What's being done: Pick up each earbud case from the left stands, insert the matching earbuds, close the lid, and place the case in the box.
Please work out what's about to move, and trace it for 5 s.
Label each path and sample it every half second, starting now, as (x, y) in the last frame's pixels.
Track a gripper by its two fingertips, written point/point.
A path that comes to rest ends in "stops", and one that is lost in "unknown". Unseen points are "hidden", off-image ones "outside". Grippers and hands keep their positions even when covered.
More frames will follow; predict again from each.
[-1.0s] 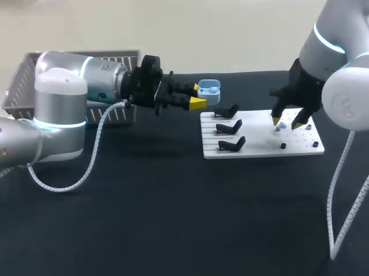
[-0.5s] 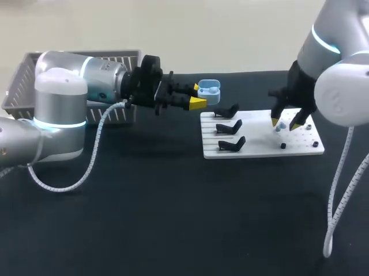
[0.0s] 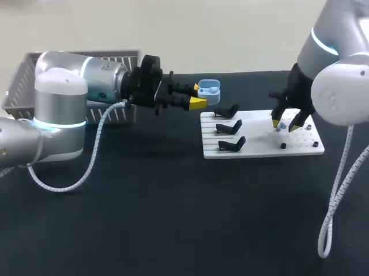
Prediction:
light blue earbud: (281, 126) (281, 126) (281, 126) (281, 126) (286, 114) (276, 98) (246, 87) (227, 86) (219, 84) (211, 82) (206, 82)
robot's right gripper: (276, 127)/(289, 131) (276, 127)/(288, 130) (278, 127)/(287, 130) (280, 128)/(286, 130) (283, 115)/(290, 116) (273, 97)/(281, 96) (242, 88)/(249, 86) (224, 88)/(231, 85) (216, 85)/(223, 82) (207, 82)/(214, 79) (204, 84)/(211, 81)

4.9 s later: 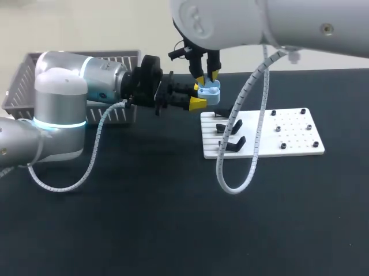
light blue earbud: (206, 82) (205, 85) (205, 85) (204, 86) (204, 87) (204, 90) (204, 91) (204, 91) (204, 91) (204, 91) hidden
robot's right gripper: (204, 84)/(211, 81) (202, 86)/(209, 84) (200, 87)/(207, 85) (201, 87)/(208, 85) (201, 88)/(208, 86) (202, 89)/(209, 87) (198, 76)/(228, 68) (218, 59)/(255, 63) (223, 76)/(258, 83) (221, 82)/(257, 86) (218, 90)/(255, 93)

